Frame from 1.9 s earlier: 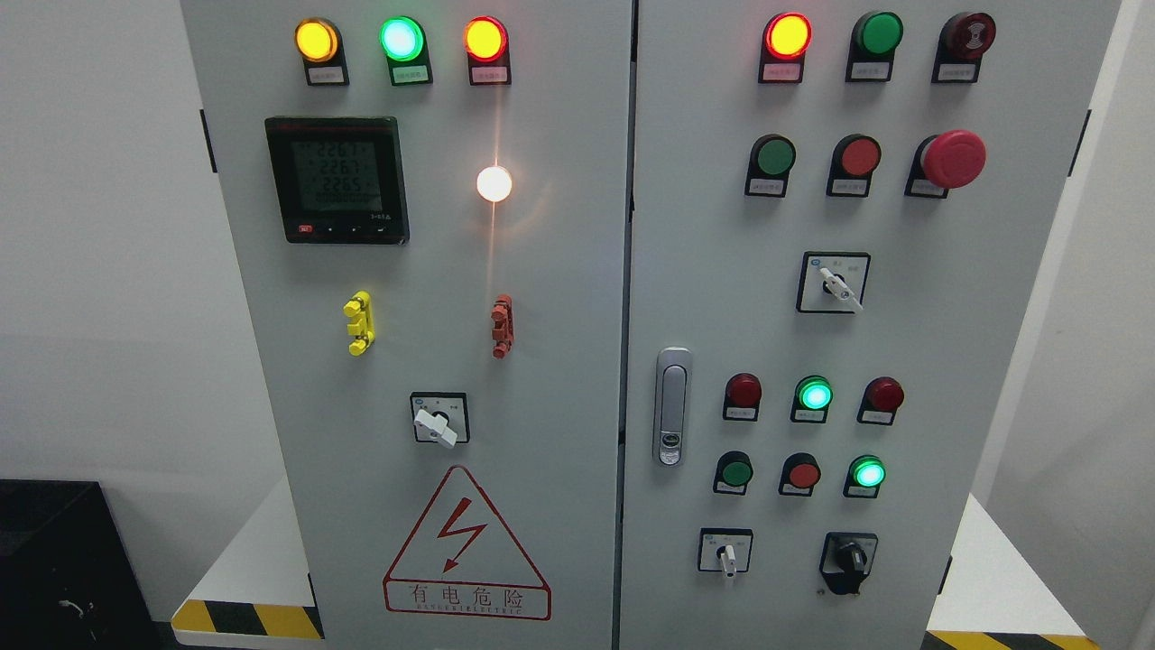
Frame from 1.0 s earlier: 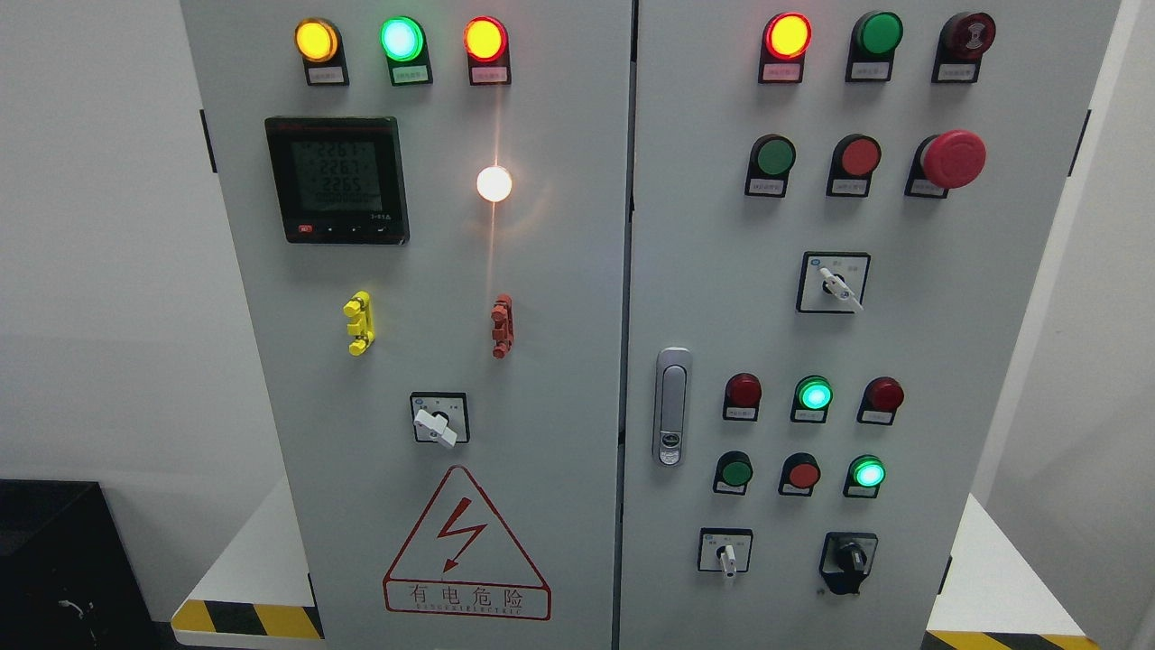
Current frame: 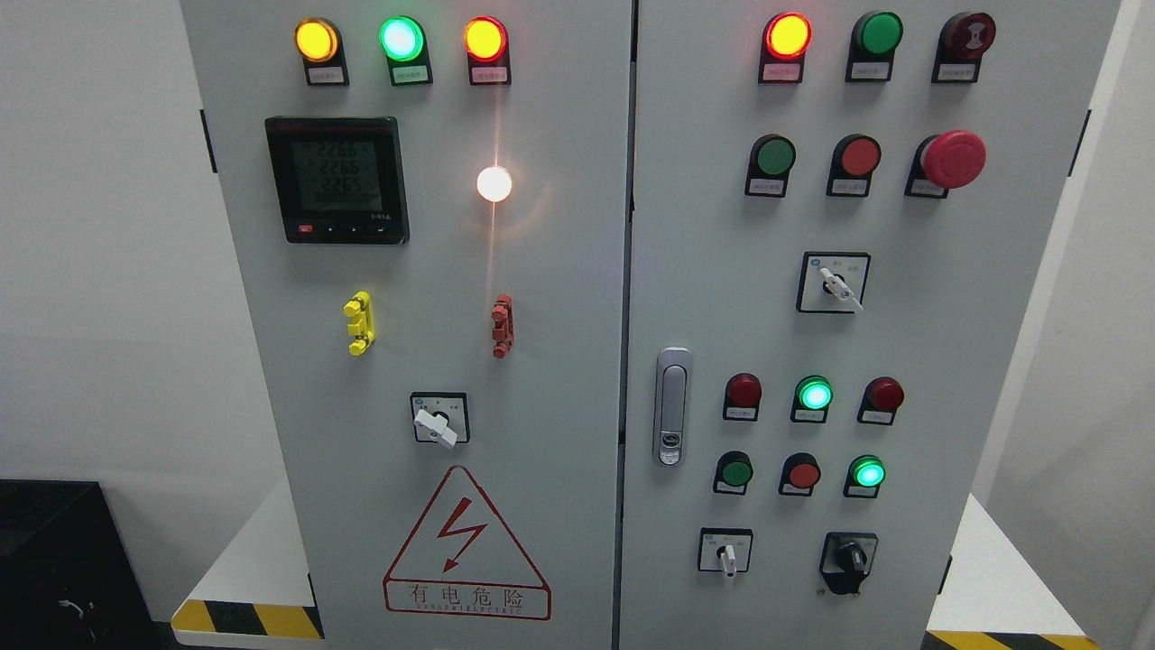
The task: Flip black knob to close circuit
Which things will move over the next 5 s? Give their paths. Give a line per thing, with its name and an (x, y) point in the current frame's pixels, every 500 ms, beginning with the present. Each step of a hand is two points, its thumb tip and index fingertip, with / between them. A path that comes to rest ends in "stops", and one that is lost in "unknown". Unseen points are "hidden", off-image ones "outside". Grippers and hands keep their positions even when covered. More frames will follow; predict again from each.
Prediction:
grey robot hand: outside outside outside outside outside outside outside outside (808, 645)/(899, 637) (812, 625)/(902, 619) (817, 599)/(908, 594)

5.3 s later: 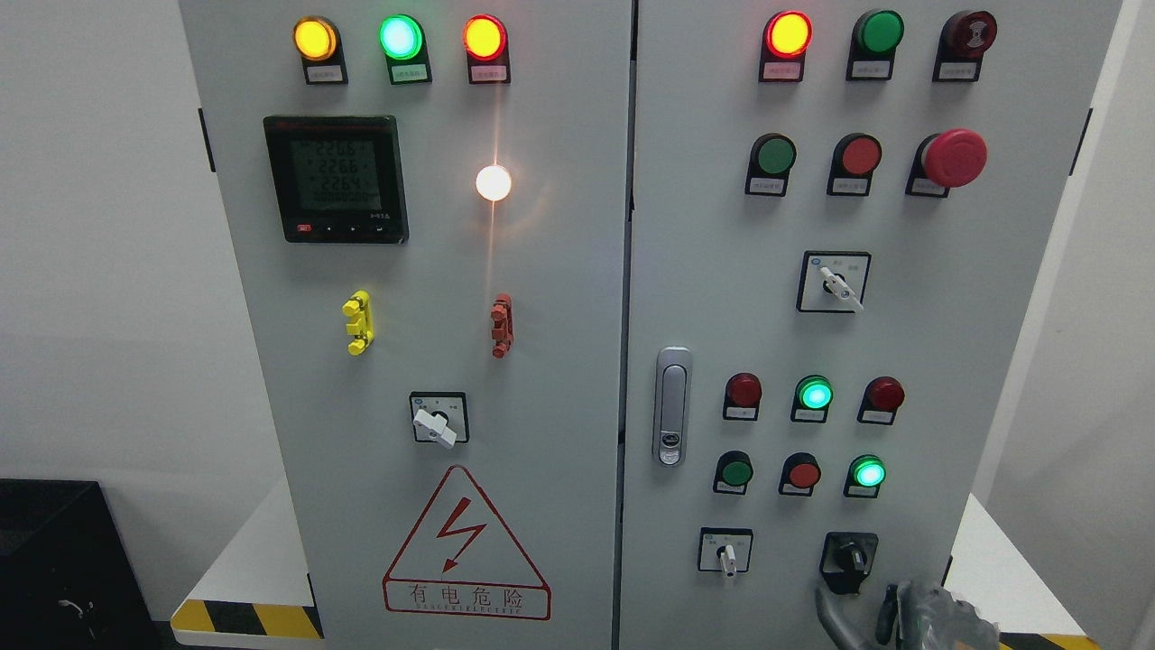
grey robot hand: (819, 590)/(911, 587) (826, 585)/(917, 581) (833, 581)/(924, 578) (841, 583)/(933, 578) (851, 585)/(942, 578) (859, 586)/(951, 576) (861, 587)/(953, 576) (851, 584)/(942, 577) (843, 586)/(928, 582) (854, 612)/(921, 607) (866, 638)/(913, 633)

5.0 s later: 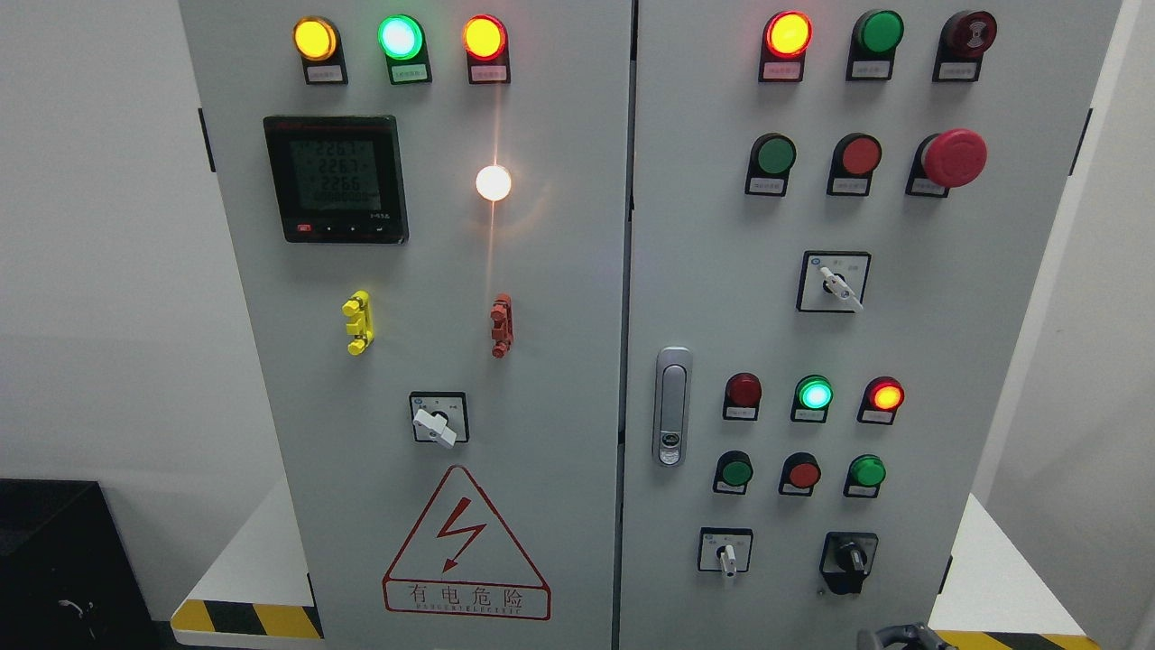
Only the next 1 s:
grey robot hand: (866, 639)/(913, 634) (907, 632)/(942, 648) (892, 636)/(922, 630)

